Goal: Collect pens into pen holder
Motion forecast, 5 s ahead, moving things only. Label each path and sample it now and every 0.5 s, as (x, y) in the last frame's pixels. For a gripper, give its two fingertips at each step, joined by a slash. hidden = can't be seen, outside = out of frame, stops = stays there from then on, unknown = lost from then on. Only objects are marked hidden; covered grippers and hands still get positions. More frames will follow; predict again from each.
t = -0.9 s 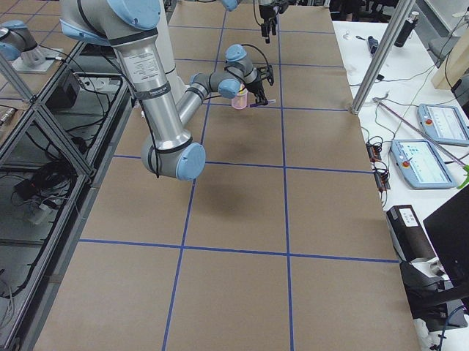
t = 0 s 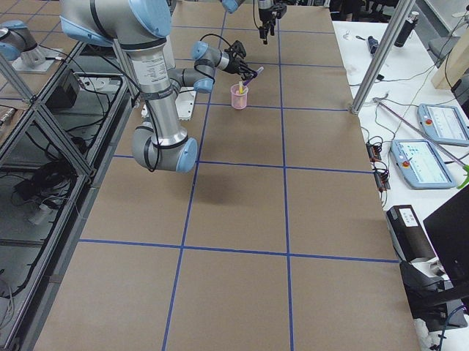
purple pen: (254, 75) (241, 76) (242, 77) (244, 77) (245, 78) (245, 79) (245, 81) (244, 86) (244, 90) stops
robot's right gripper: (255, 75)/(256, 77) (242, 75)/(243, 77) (242, 75)/(243, 77) (246, 75)/(247, 77) (247, 77)/(248, 79) (247, 77)/(248, 79) (245, 75)/(248, 80) (243, 67)/(248, 78) (254, 65)/(260, 78) (279, 87)/(283, 101) (294, 124)/(300, 138)

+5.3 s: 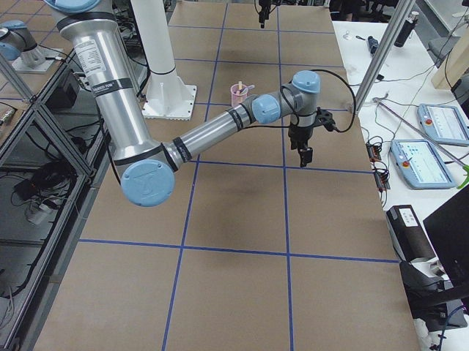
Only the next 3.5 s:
robot's left gripper: (268, 20)/(263, 28) (265, 1)/(262, 8) outside outside stops
robot's right gripper: (294, 151)/(303, 167) (283, 203)/(294, 224) (272, 231)/(282, 256) (269, 238)/(278, 263) (267, 242)/(274, 268) (264, 245)/(270, 272) stops

